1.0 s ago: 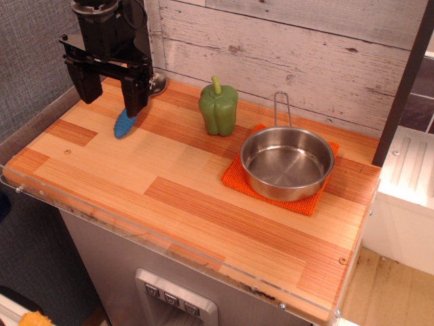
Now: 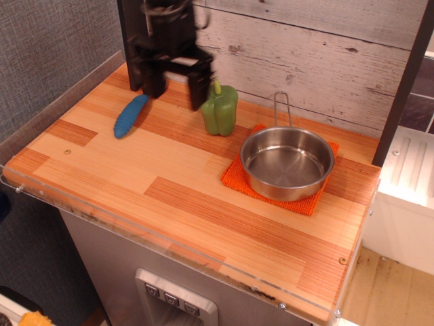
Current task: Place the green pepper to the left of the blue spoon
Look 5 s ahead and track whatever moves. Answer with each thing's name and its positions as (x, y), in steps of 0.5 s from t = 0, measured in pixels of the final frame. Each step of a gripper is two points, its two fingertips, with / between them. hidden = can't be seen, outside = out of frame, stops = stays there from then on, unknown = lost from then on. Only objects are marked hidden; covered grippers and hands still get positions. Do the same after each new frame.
green pepper: (218, 109) (217, 108) (215, 108) (203, 106) (169, 90) (108, 94) (73, 104) (73, 109) (73, 113) stops
black robot gripper: (155, 96)/(197, 108) (188, 86)/(219, 96) (197, 85)/(216, 92) (196, 86)/(204, 88) (159, 69)/(168, 71) (95, 74)/(104, 76) (60, 86)/(68, 87) (60, 91)/(73, 92) (60, 94)/(79, 96) (43, 59)/(81, 65) (97, 39)/(140, 45)

